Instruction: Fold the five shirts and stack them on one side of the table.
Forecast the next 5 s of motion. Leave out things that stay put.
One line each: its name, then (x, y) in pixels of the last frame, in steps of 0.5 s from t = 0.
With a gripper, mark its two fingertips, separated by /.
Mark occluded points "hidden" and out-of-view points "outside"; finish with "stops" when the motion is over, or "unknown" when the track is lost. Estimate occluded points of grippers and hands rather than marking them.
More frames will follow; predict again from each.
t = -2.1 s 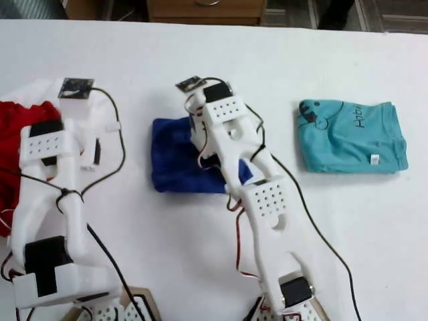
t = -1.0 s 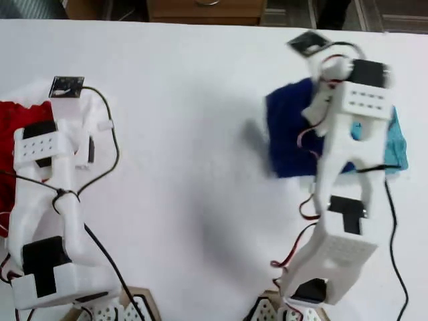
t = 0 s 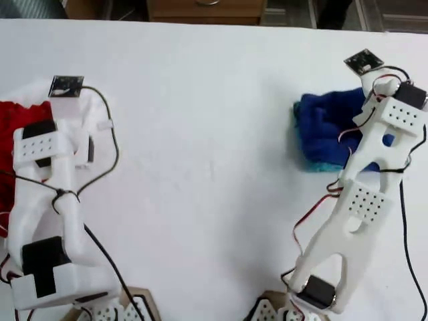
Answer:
blue shirt: (352, 129) (359, 128) stops
red shirt: (28, 154) (28, 154) (28, 154) (28, 154) (28, 154) (28, 154) (28, 154) (32, 153) (42, 151) (52, 148) (112, 132)
left gripper: (83, 165)/(76, 166) (83, 165)/(76, 166) (83, 165)/(76, 166) (83, 165)/(76, 166) (82, 164)/(76, 165) (80, 164)/(74, 165) (55, 163)/(47, 164) (36, 153)/(27, 155) (61, 138)/(53, 139) (86, 123)/(80, 122) (133, 116)/(127, 113)
right gripper: (361, 127)/(367, 130) (376, 126)/(382, 129) (356, 127)/(366, 130) (338, 129)/(352, 133) (334, 140)/(351, 141) (344, 139)/(358, 141) (312, 147)/(328, 146) (294, 176)/(311, 172) (293, 192)/(308, 188) (291, 208)/(305, 204) (291, 205)/(305, 201)

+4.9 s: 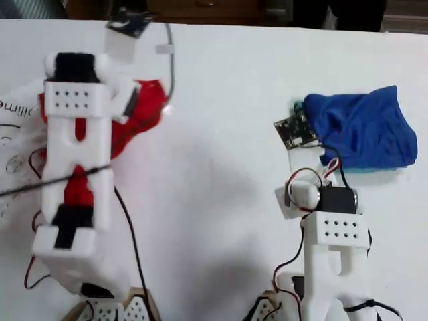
red shirt: (95, 131) (179, 136) (152, 157) (132, 162) (124, 164) stops
left gripper: (119, 112)/(113, 109) (189, 132)/(183, 128) (142, 150)/(124, 143) (83, 179)/(58, 173) (73, 166)/(47, 161) (97, 153)/(73, 147) (103, 159)/(80, 151) (100, 139)/(75, 137) (96, 152)/(78, 148) (102, 152)/(80, 149) (102, 153)/(82, 152)
right gripper: (291, 205)/(305, 201) (291, 207)/(305, 203) (290, 209)/(304, 205) (286, 223)/(298, 220) (284, 229)/(295, 226) stops

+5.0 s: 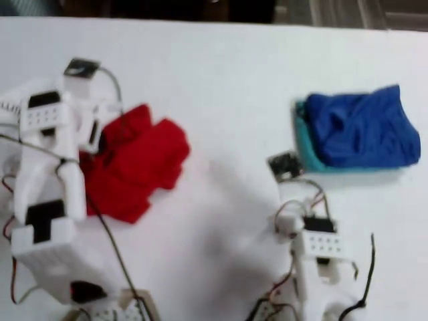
red shirt: (125, 165) (127, 165) (131, 165) (126, 162) (116, 157) (106, 154) (95, 153) (84, 152) (141, 127) (184, 92) (162, 128)
left gripper: (102, 153)/(82, 152) (105, 156)/(86, 157) (108, 159)/(97, 159) (92, 146)/(86, 147) (64, 124)/(58, 126) (42, 117)/(36, 120) (24, 120)/(18, 123) (6, 123)/(1, 126) (71, 91)/(64, 93) (95, 39)/(87, 39) (76, 93)/(69, 95)
right gripper: (282, 231)/(293, 227) (282, 231)/(293, 227) (282, 231)/(293, 227) (272, 221)/(285, 217) (256, 205)/(272, 198) (226, 188)/(241, 182) (187, 171)/(197, 166) (148, 154)/(153, 150) (230, 91)/(237, 89) (280, 44)/(288, 42) (224, 94)/(232, 91)

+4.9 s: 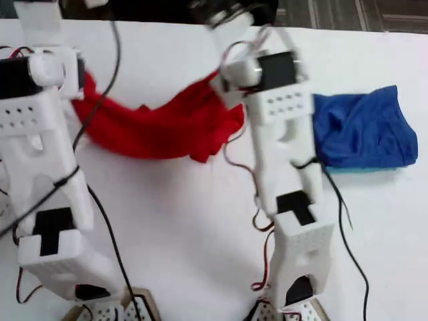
red shirt: (164, 125) (157, 140) (155, 154) (160, 161) stops
left gripper: (77, 86)/(70, 88) (72, 125)/(66, 126) (73, 153)/(66, 154) (76, 161)/(70, 163) (73, 164)/(67, 166) (70, 166)/(64, 168) (68, 168)/(62, 170) (68, 168)/(62, 170) (68, 168)/(62, 170) (65, 168)/(59, 170) (64, 167)/(58, 169)
right gripper: (227, 84)/(235, 81) (212, 136)/(220, 132) (201, 185)/(212, 177) (202, 203)/(217, 193) (212, 183)/(226, 175) (222, 163)/(234, 157) (224, 163)/(236, 157) (214, 192)/(226, 183) (209, 215)/(221, 205) (213, 216)/(226, 207) (207, 223)/(220, 213)

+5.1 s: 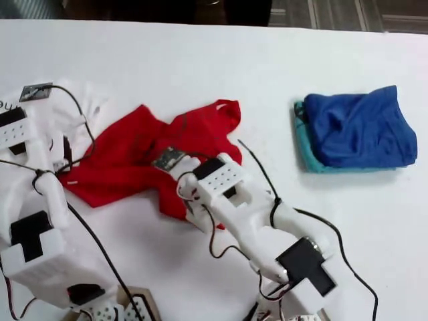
red shirt: (161, 163) (161, 163) (161, 162) (160, 158) (159, 146) (168, 136) (183, 139) (173, 157) (159, 177) (161, 181) (162, 181)
left gripper: (64, 167)/(58, 169) (64, 168)/(58, 170) (63, 169)/(57, 171) (68, 167)/(62, 168) (88, 150)/(82, 150) (74, 117)/(67, 118) (59, 94)/(51, 95) (53, 96)/(45, 97) (51, 103)/(43, 104) (67, 119)/(58, 121) (71, 133)/(63, 135)
right gripper: (204, 226)/(217, 216) (204, 226)/(216, 217) (209, 223)/(216, 217) (220, 197)/(226, 193) (254, 143)/(260, 140) (283, 106)/(291, 103) (309, 99)/(318, 95) (346, 98)/(355, 96) (372, 104)/(382, 102) (238, 179)/(254, 170) (223, 203)/(238, 194)

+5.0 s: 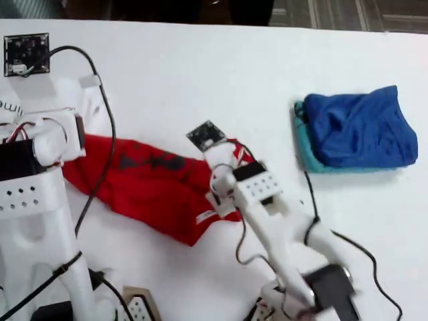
red shirt: (161, 182) (173, 173) (184, 164) (195, 156) (197, 156) (197, 156) (197, 156) (197, 156) (197, 156) (198, 154) (199, 158)
left gripper: (71, 132)/(63, 134) (78, 143)/(70, 144) (85, 153)/(77, 154) (102, 167)/(95, 167) stops
right gripper: (221, 205)/(237, 196) (241, 174)/(253, 168) (261, 142)/(268, 140) (264, 138)/(272, 136) (273, 123)/(290, 120) (247, 160)/(264, 155) (230, 181)/(247, 174) (228, 185)/(242, 179) (231, 180)/(238, 177) (247, 169)/(254, 166) (239, 182)/(247, 179)

